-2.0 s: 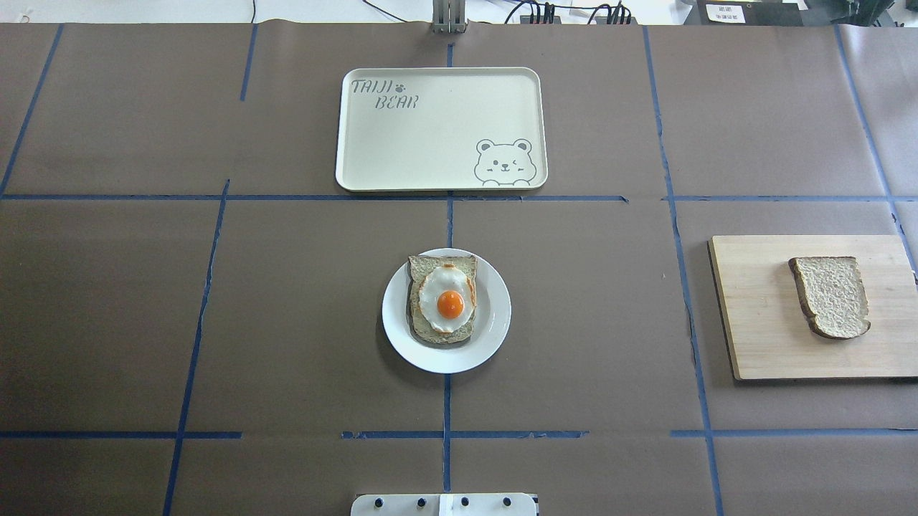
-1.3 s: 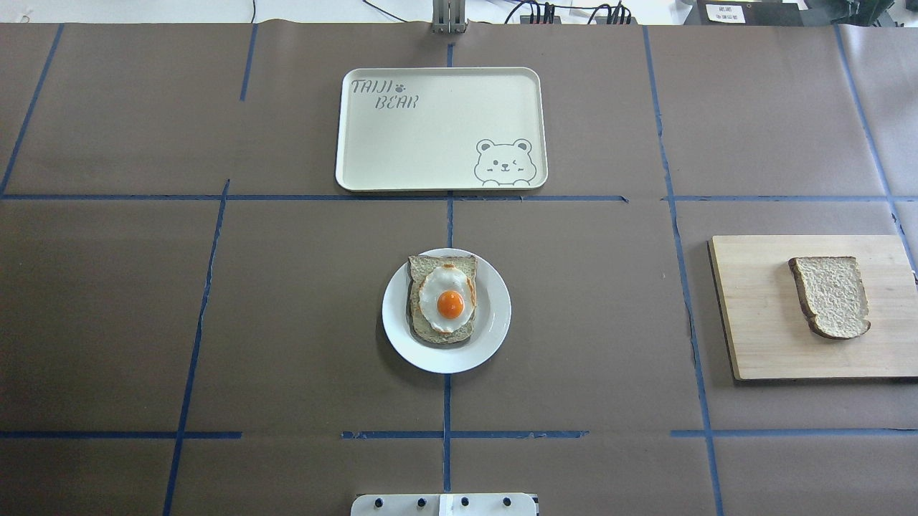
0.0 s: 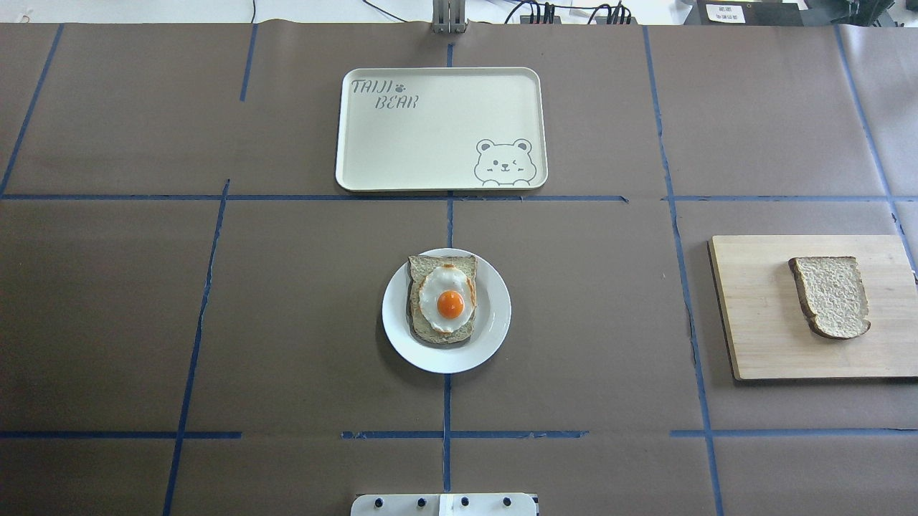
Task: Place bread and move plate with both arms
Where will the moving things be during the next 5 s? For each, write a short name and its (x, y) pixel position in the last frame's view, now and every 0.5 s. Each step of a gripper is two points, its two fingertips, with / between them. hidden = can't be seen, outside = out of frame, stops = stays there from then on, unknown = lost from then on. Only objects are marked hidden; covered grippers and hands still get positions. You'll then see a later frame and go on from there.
robot's right gripper: outside outside outside (873, 255)/outside (848, 274)/(889, 276) (847, 282)/(882, 284) (844, 288)/(876, 289) (845, 290)/(874, 291) (855, 291)/(865, 292) (857, 290)/(861, 290) (851, 282)/(854, 282)

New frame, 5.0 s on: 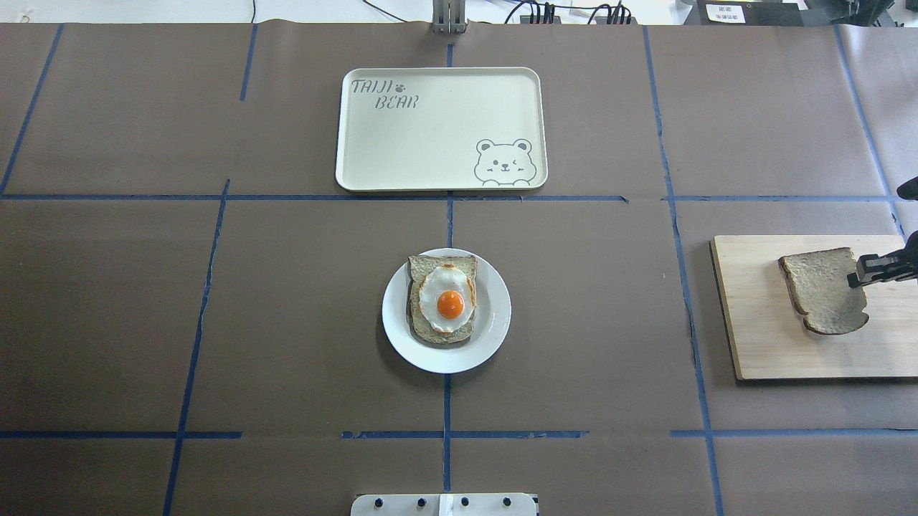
plain bread slice: (825, 291) (816, 268) (768, 220) (625, 194) (507, 224) (466, 278) (444, 306) stops
robot's right gripper: (850, 281)/(853, 281) (848, 263)/(851, 263) (805, 213)/(807, 213) (659, 177)/(661, 178) (508, 230)/(510, 231) (469, 293)/(471, 294) (470, 307)/(472, 307) (474, 297)/(477, 298) (462, 287)/(490, 295) (480, 240)/(528, 256) (555, 189)/(610, 199)

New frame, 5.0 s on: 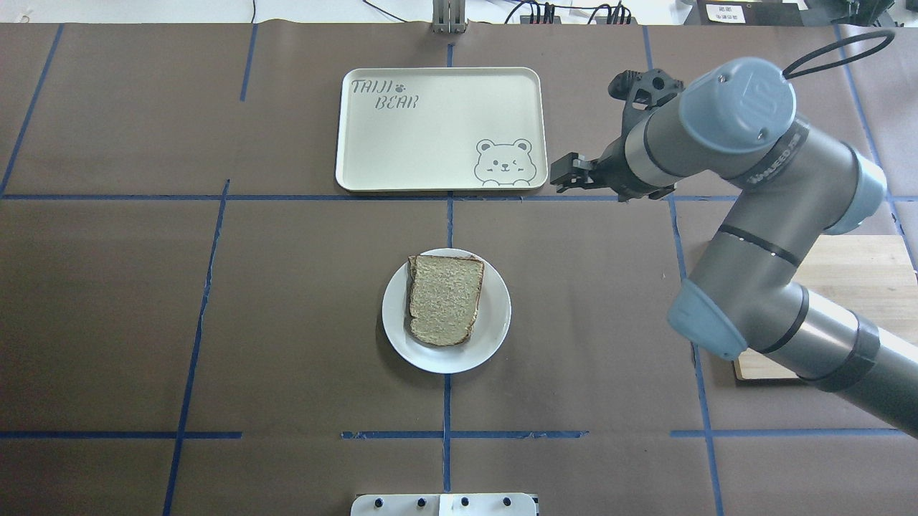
robot's left gripper: outside (38, 194)/(82, 178) (148, 227)/(182, 202) (237, 276)/(259, 246) (309, 305)/(326, 285) (362, 322)/(378, 306) (375, 331)/(390, 316) (388, 328)/(401, 316) (394, 328)/(406, 317) (403, 334)/(415, 323) (412, 335)/(416, 331)
robot's right gripper: (559, 188)/(615, 196) (654, 160)/(715, 154) (734, 155)/(794, 141) (751, 157)/(809, 144) (773, 163)/(829, 152) (860, 184)/(916, 171) (893, 200)/outside (906, 199)/outside (914, 197)/outside stops

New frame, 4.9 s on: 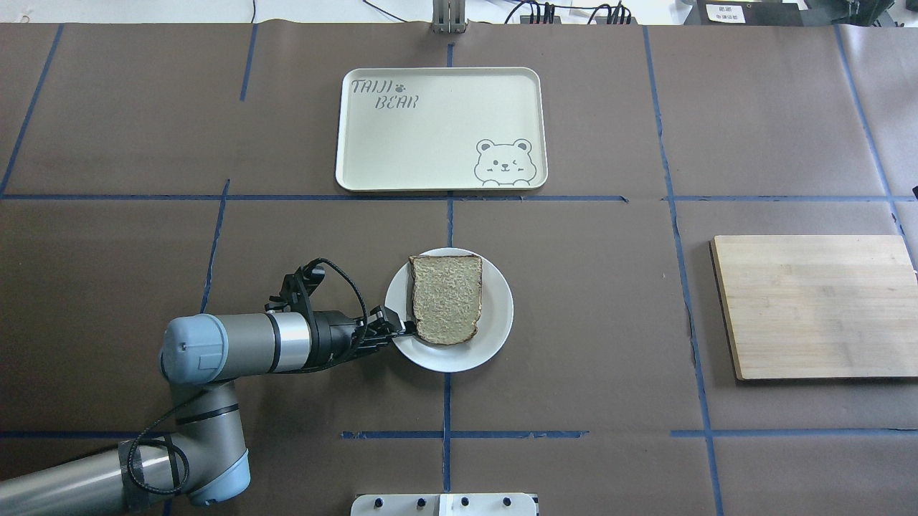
plain bread slice: (448, 298) (456, 297) (455, 262) (431, 165) (437, 119) (440, 102) (437, 107) stops
white round plate: (449, 310) (455, 308) (455, 275) (436, 180) (442, 135) (445, 116) (441, 119) stops
bread slice with egg topping: (443, 300) (452, 298) (451, 265) (429, 171) (434, 128) (437, 110) (434, 113) stops
robot's left gripper: (409, 336)/(417, 329) (418, 332)/(420, 330) (419, 300)/(420, 298) (407, 211)/(408, 209) (418, 152)/(418, 149) (427, 148)/(428, 145) (415, 154)/(421, 139) (337, 148)/(357, 105) (200, 114)/(238, 79) (7, 96)/(59, 80) outside
robot's right gripper: (917, 196)/outside outside outside outside outside outside outside outside outside outside outside

